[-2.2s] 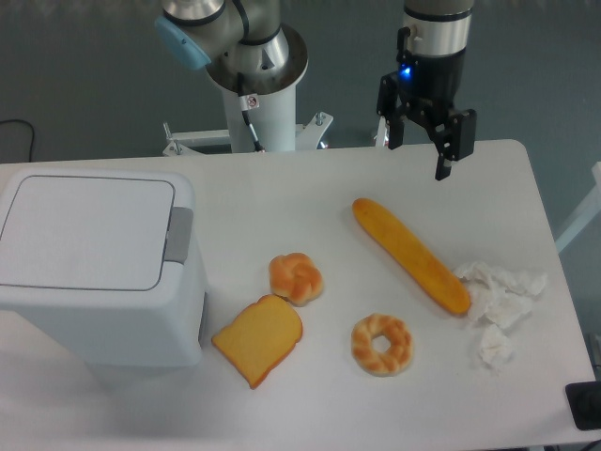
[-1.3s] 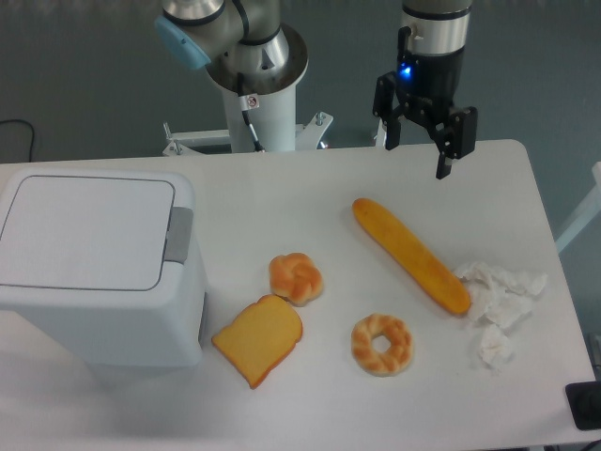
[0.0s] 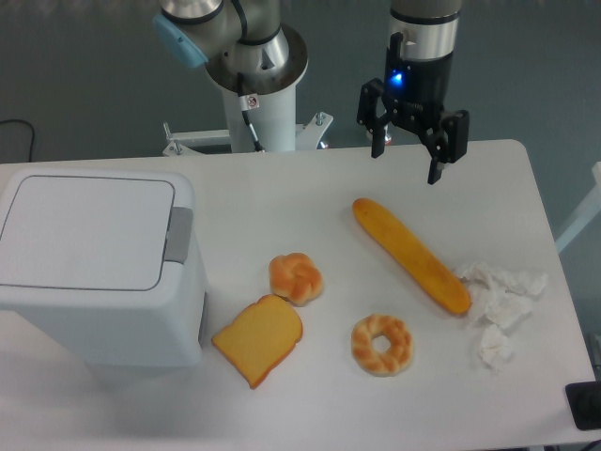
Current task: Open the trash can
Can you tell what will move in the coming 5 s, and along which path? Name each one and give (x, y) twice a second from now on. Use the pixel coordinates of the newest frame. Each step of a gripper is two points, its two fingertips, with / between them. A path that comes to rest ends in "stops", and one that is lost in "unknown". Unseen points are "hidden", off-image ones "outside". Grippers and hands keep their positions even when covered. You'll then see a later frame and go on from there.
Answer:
gripper: (430, 181)/(378, 157) (429, 182)/(374, 160) (417, 190)/(361, 168) (415, 197)/(355, 178) (408, 203)/(345, 185) (390, 213)/(324, 199) (384, 212)/(314, 203) (359, 220)/(288, 210) (349, 220)/(278, 213) (331, 232)/(261, 226) (315, 242)/(244, 233)

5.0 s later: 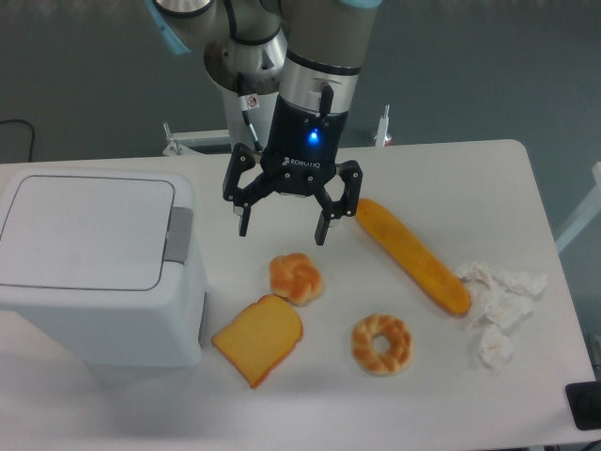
white trash can lid: (85, 232) (85, 232) (85, 232) (85, 232) (85, 232) (85, 232) (85, 232) (85, 232) (85, 232) (85, 232) (55, 214)
gripper: (315, 242)/(244, 233) (297, 247)/(226, 237) (282, 249)/(211, 239) (272, 251)/(203, 240) (266, 254)/(196, 242) (258, 256)/(189, 244) stops

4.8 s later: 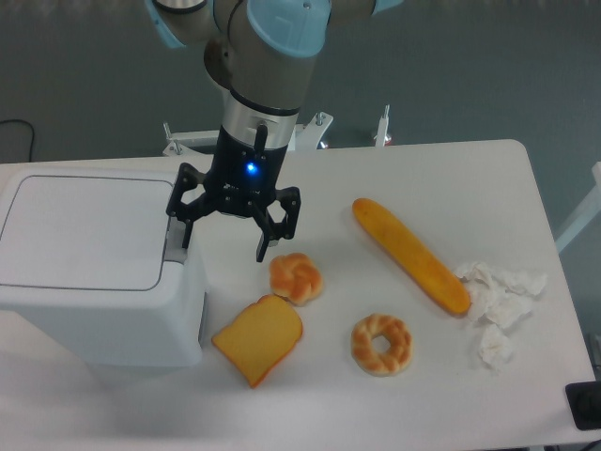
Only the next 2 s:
white trash can lid: (85, 232) (18, 193) (16, 198) (15, 203) (13, 209)
gripper: (256, 258)/(188, 245) (256, 258)/(188, 245) (256, 257)/(188, 245) (259, 257)/(189, 244) (291, 255)/(220, 241)

